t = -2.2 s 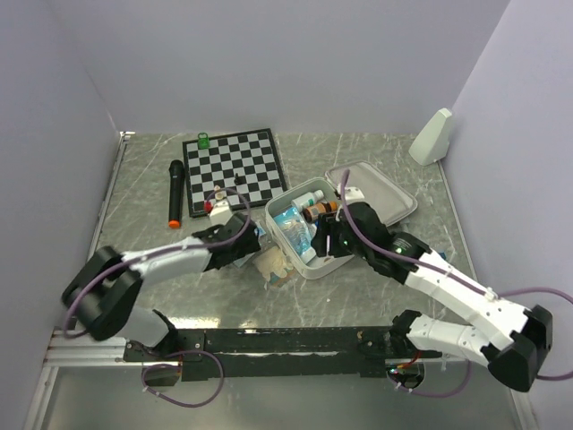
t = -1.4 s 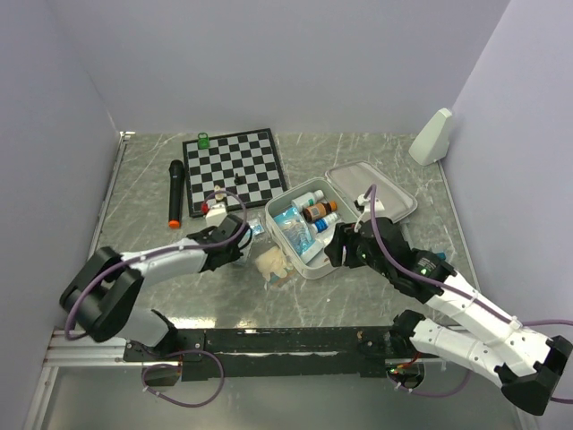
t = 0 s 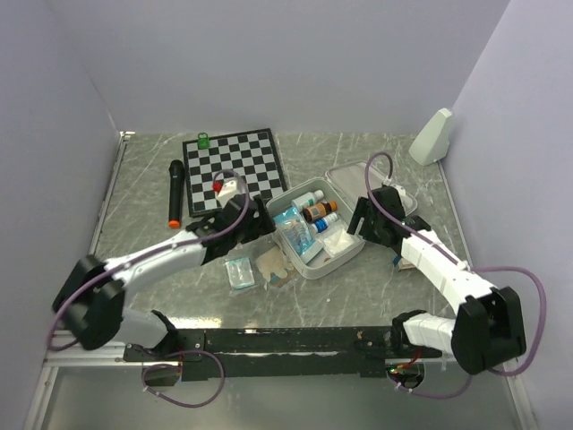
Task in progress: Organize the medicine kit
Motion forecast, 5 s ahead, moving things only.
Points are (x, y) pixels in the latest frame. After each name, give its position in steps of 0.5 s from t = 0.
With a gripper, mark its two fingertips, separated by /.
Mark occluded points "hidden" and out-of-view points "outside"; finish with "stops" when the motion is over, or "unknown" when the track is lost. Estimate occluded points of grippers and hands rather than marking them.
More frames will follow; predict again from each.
grey medicine case with hinged lid: (338, 216) (338, 216) (340, 218) (352, 224) (351, 229) (343, 231) (332, 231) stops
clear packet with teal contents: (240, 273) (240, 273) (240, 273) (240, 273) (239, 273) (232, 274) (222, 276) stops
bag of beige gloves: (274, 266) (274, 266) (274, 266) (274, 266) (270, 267) (260, 268) (248, 269) stops
packet of blue and white wipes: (246, 230) (246, 232) (246, 233) (255, 225) (254, 225) (245, 225) (233, 227) stops
robot's left gripper: (245, 233)/(272, 222) (267, 225)/(289, 219) (269, 222)/(279, 221) (279, 217)/(288, 217) (275, 222)/(283, 221) (268, 222)/(275, 221) (252, 222)/(260, 222) stops
robot's right gripper: (353, 228)/(377, 236) (347, 234)/(365, 240) (342, 247)/(358, 253) (345, 256)/(361, 263) (339, 263)/(355, 270) (330, 265)/(346, 273) (315, 265)/(332, 272) (308, 264)/(336, 270) (318, 257)/(345, 262) (331, 255)/(354, 265) (345, 241)/(364, 257)

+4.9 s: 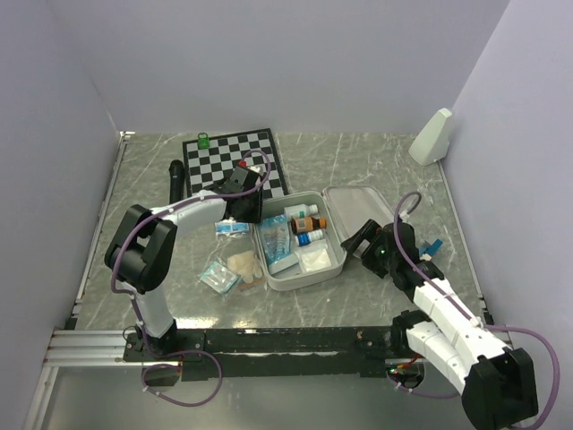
grey medicine case with hinged lid: (330, 234) (334, 223) (336, 212) (330, 213) (327, 216) (326, 220) (324, 222) (320, 221) (319, 221) (319, 221) (314, 221)
blue, grey and orange block toy: (411, 254) (410, 251) (409, 247) (404, 246) (397, 244) stops
robot's left gripper: (252, 221)/(261, 221) (252, 220)/(259, 221) (252, 220)/(259, 221) (253, 219)/(260, 220) (249, 218)/(260, 220) (247, 203)/(265, 203) (248, 198)/(266, 197) (254, 198)/(271, 196) (214, 227)/(236, 218) (282, 181)/(310, 177) (300, 179)/(329, 175)
robot's right gripper: (343, 244)/(363, 260) (353, 226)/(370, 238) (353, 208)/(375, 218) (360, 187)/(376, 193) (368, 202)/(371, 203) (370, 220)/(373, 221) (363, 202)/(385, 210) (365, 193)/(369, 194) (367, 198)/(373, 200) (366, 198)/(375, 201) (356, 190)/(367, 192)

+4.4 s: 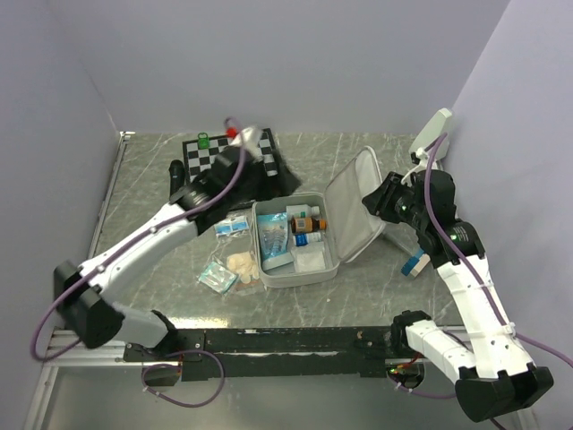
grey medicine case with hinged lid: (320, 221) (315, 221) (310, 221) (308, 222) (305, 223) (303, 224) (302, 223) (302, 222) (309, 222) (317, 222) (316, 222)
robot's left gripper: (270, 187)/(297, 183) (297, 181)/(326, 177) (311, 178)/(340, 175) (311, 186)/(339, 185) (297, 195)/(322, 195) (288, 193)/(313, 193) (271, 197)/(295, 196) (240, 201)/(266, 195) (198, 234)/(225, 221) (198, 258)/(217, 245) (203, 287)/(220, 270)
robot's right gripper: (364, 199)/(373, 201) (360, 190)/(371, 192) (342, 196)/(352, 197) (334, 198)/(347, 197) (333, 195)/(348, 194) (329, 194)/(337, 193) (321, 198)/(331, 197) (329, 196)/(339, 194) (360, 200)/(371, 201) (355, 202)/(367, 203) (353, 203)/(365, 204)

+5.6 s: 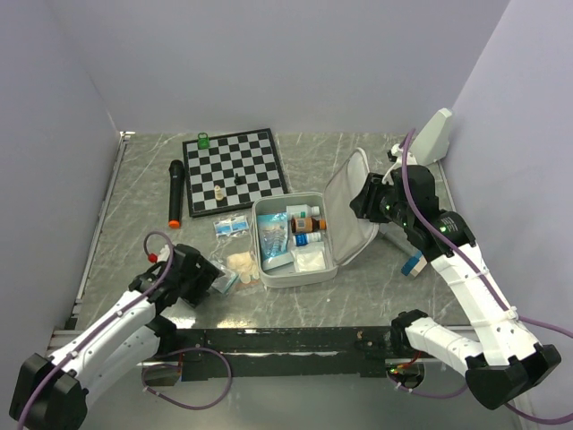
robot's left gripper: (207, 294)/(221, 274) (214, 287)/(216, 285) (208, 287)/(214, 278) (206, 290)/(225, 266) (215, 284)/(216, 282) (211, 279)/(211, 278) (209, 285)/(231, 263) (215, 279)/(243, 270) (206, 281)/(234, 276) (215, 273)/(244, 272) (209, 274)/(232, 273)

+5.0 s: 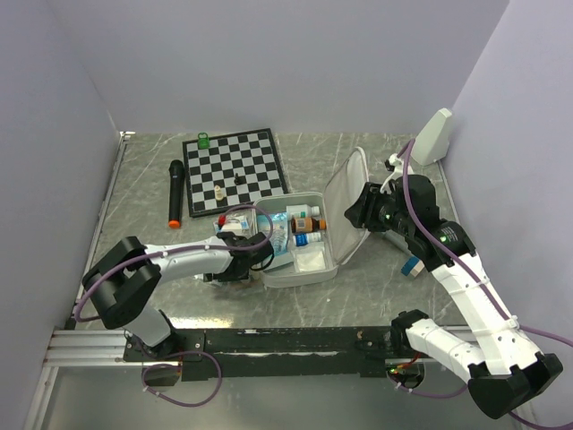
clear packet with teal contents: (215, 275) (212, 275) hidden hidden hidden hidden (352, 163) (366, 178) (357, 188) (348, 201) (341, 211)
robot's left gripper: (208, 275)/(231, 273) (219, 273)/(229, 272) (225, 273)/(225, 273) (227, 261)/(227, 261) (264, 203)/(264, 203) (320, 173)/(320, 173) (360, 166)/(360, 166) (377, 171)/(377, 171) (363, 180)/(363, 180) (348, 179)/(364, 175) (238, 203)/(265, 188)
robot's right gripper: (346, 212)/(359, 213) (346, 212)/(359, 213) (346, 212)/(359, 213) (346, 213)/(359, 213) (342, 211)/(361, 213) (346, 212)/(366, 216) (347, 224)/(364, 225) (344, 224)/(363, 225) (344, 224)/(364, 224) (345, 217)/(365, 218) (344, 215)/(365, 215)

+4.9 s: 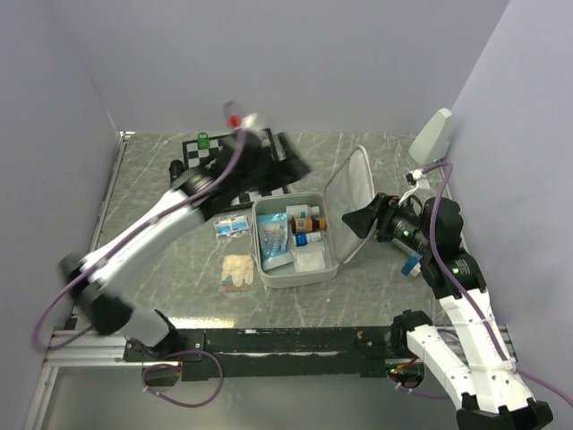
robot's left gripper: (286, 180)/(313, 170) (206, 260)/(230, 244) (210, 289)/(230, 272) (227, 287)/(236, 278) (233, 284)/(233, 284) (216, 278)/(233, 264) (212, 292)/(236, 279) (216, 288)/(241, 276) (223, 283)/(235, 277) (226, 284)/(226, 284) (214, 285)/(214, 285)

